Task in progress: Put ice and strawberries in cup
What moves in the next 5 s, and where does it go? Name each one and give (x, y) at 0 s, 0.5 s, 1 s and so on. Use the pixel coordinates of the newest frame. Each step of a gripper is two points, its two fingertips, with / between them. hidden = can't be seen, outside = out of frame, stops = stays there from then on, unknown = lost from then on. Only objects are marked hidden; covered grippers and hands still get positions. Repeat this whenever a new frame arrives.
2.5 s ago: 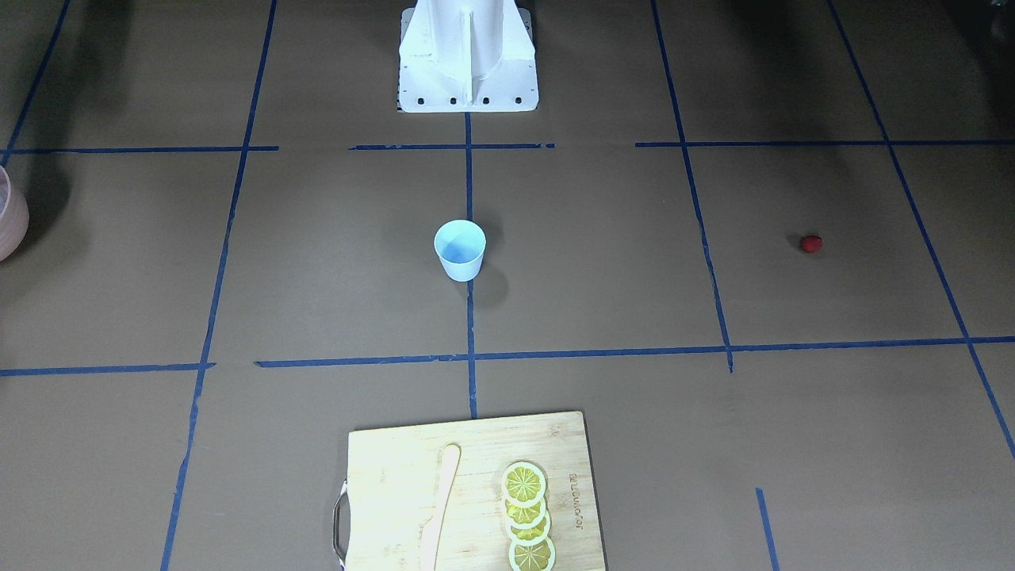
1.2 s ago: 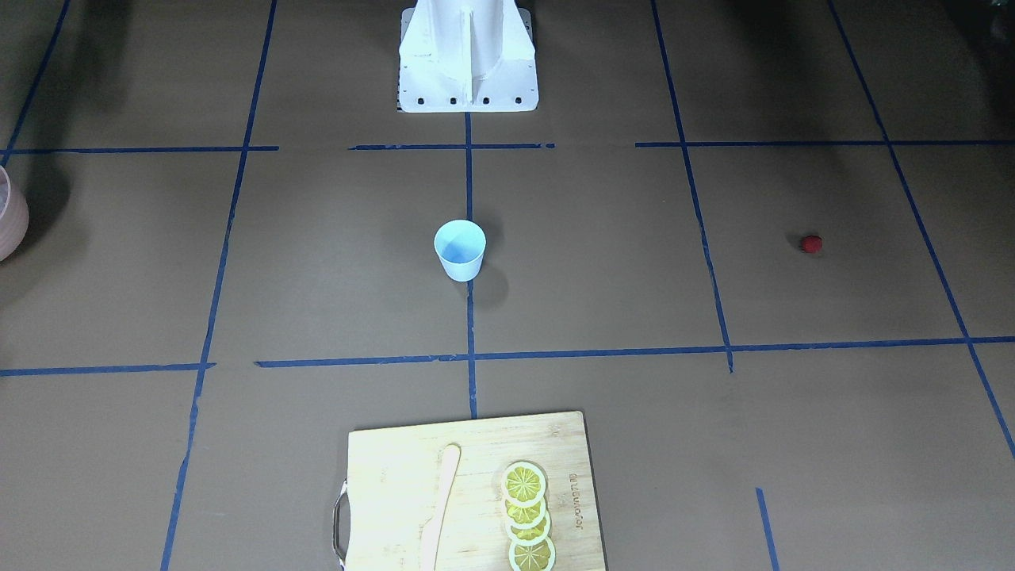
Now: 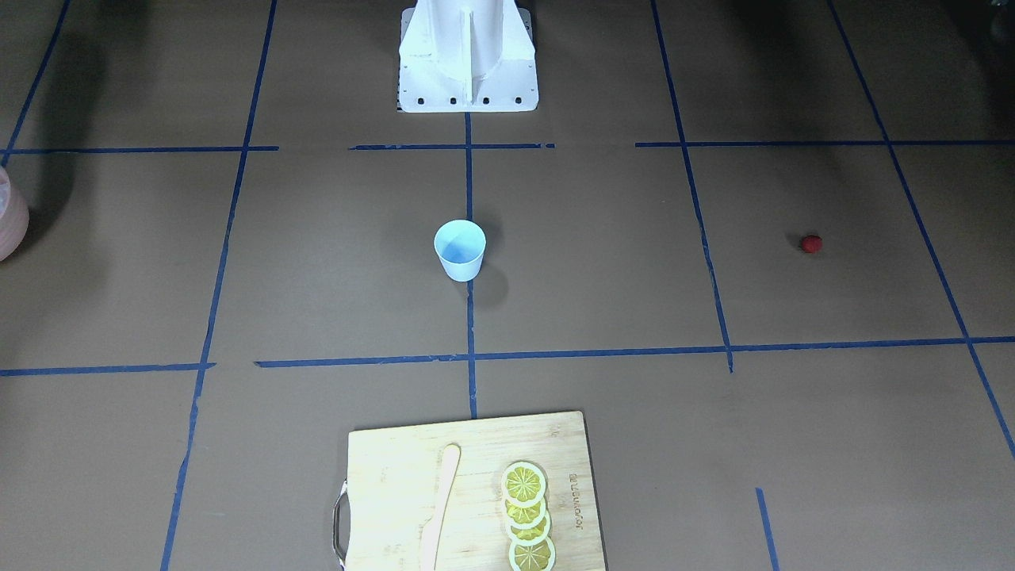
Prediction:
clear ice cube: hidden hidden (73, 250) (272, 234) (378, 226) (438, 233) (455, 236) (459, 238) (462, 241) (462, 247) (463, 252)
robot's right gripper: outside outside (99, 248)/(81, 253) (285, 226)/(268, 229) (388, 215)/(372, 217) (452, 221)/(437, 222) (469, 231)/(455, 232) (471, 229)/(457, 230) (473, 227)/(454, 229) (474, 227)/(453, 229) (468, 232)/(427, 236)

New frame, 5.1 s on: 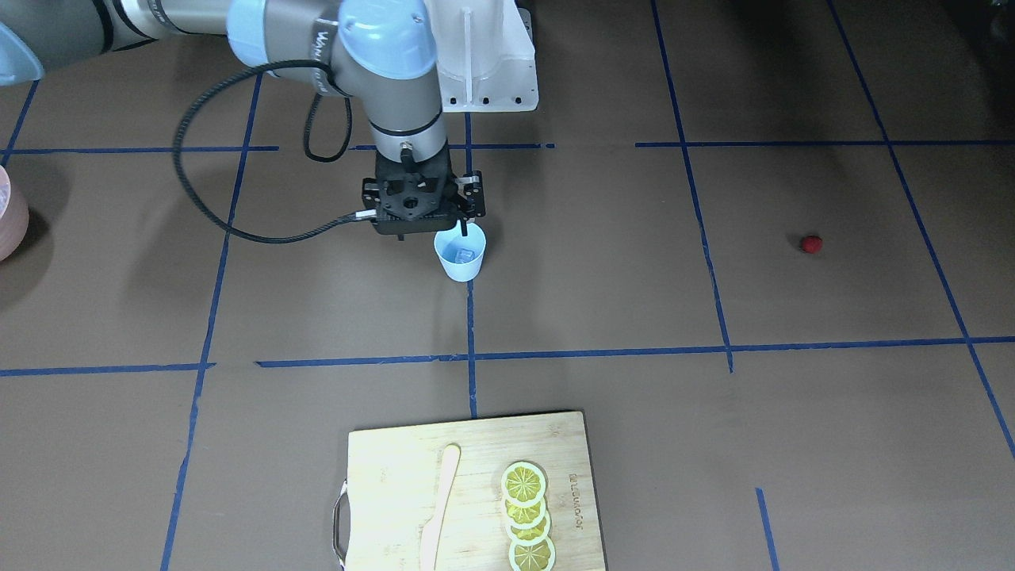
robot's right gripper: (462, 232)/(412, 237) (413, 233)/(346, 238) (269, 235)/(195, 248) (117, 214)/(37, 235) (27, 189)/outside outside outside outside outside stops

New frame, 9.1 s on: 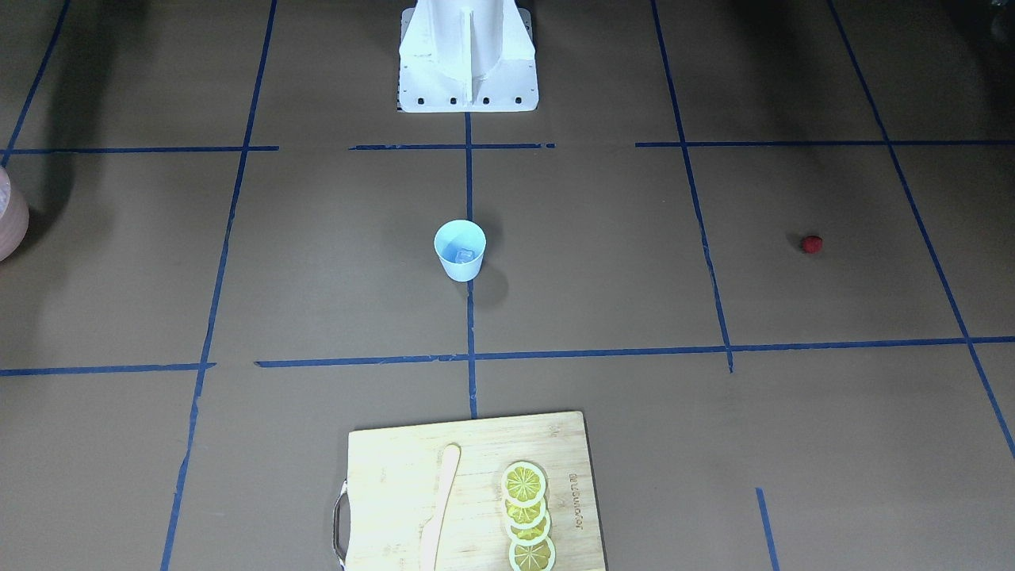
robot's right gripper: outside (59, 221)/(41, 229) (232, 235)/(214, 242) (361, 234)/(345, 239) (435, 237)/(421, 241) (461, 231)/(447, 234) (471, 232)/(457, 236) (472, 232)/(456, 236) (478, 229)/(452, 236) (493, 218)/(438, 234) (479, 214)/(418, 230)

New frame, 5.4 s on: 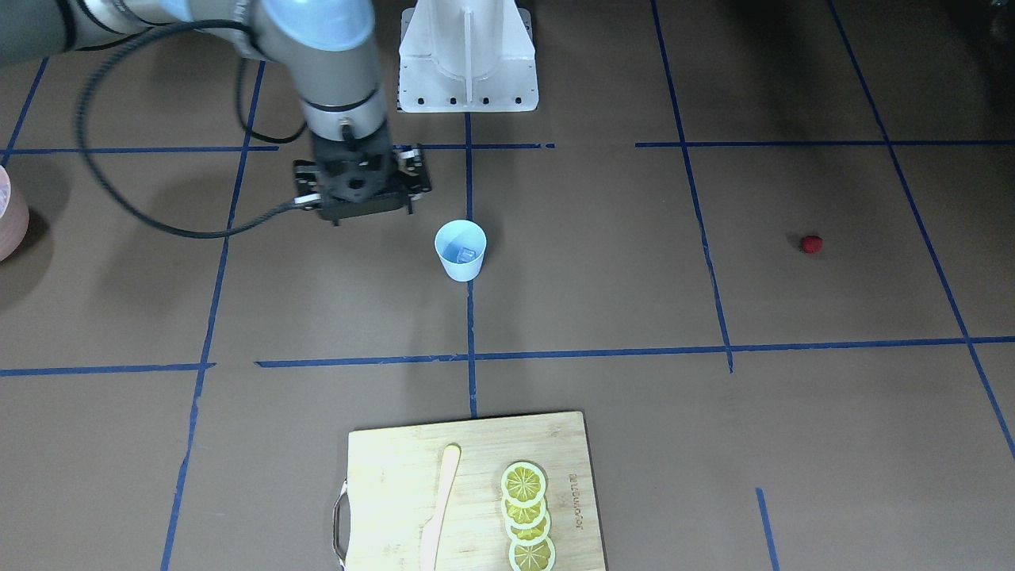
robot's right gripper: (409, 209)/(341, 221) (263, 223)/(184, 237) (86, 225)/outside outside outside outside outside outside outside outside outside

